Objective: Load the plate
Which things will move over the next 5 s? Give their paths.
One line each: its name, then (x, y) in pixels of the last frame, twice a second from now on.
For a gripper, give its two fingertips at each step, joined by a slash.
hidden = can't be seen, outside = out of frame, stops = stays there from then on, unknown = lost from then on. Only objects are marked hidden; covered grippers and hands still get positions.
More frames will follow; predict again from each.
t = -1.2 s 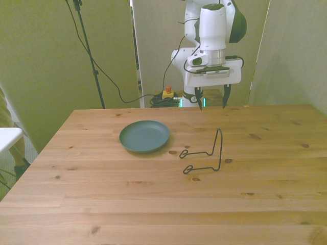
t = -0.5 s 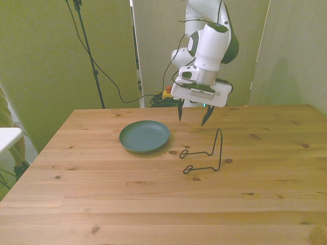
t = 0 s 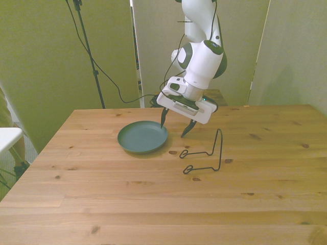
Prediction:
teal plate: (143, 137) (143, 137) (143, 137) (142, 137) (144, 130) (153, 113) (168, 96) (179, 90) (194, 100) (204, 113) (205, 120)
robot gripper: (161, 129)/(181, 137) (155, 131)/(174, 140) (159, 135)/(170, 140) (163, 138)/(168, 140) (165, 129)/(167, 130) (173, 101)/(176, 102) (186, 76)/(189, 77) (195, 67)/(198, 67) (209, 76)/(211, 74) (215, 87)/(217, 84) (216, 94)/(218, 92)

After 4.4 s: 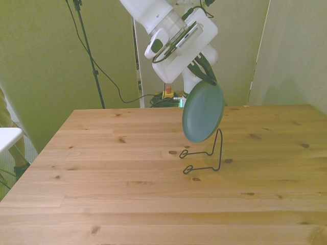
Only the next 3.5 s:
teal plate: (203, 111) (205, 119) (207, 126) (208, 134) (212, 137) (214, 141) (211, 142) (211, 142)
robot gripper: (215, 85)/(217, 83) (216, 93)/(218, 90) (217, 100)/(219, 98) (218, 108)/(220, 106) (221, 111)/(223, 109) (224, 115)/(226, 112) (220, 114)/(224, 108) (201, 100)/(214, 87)

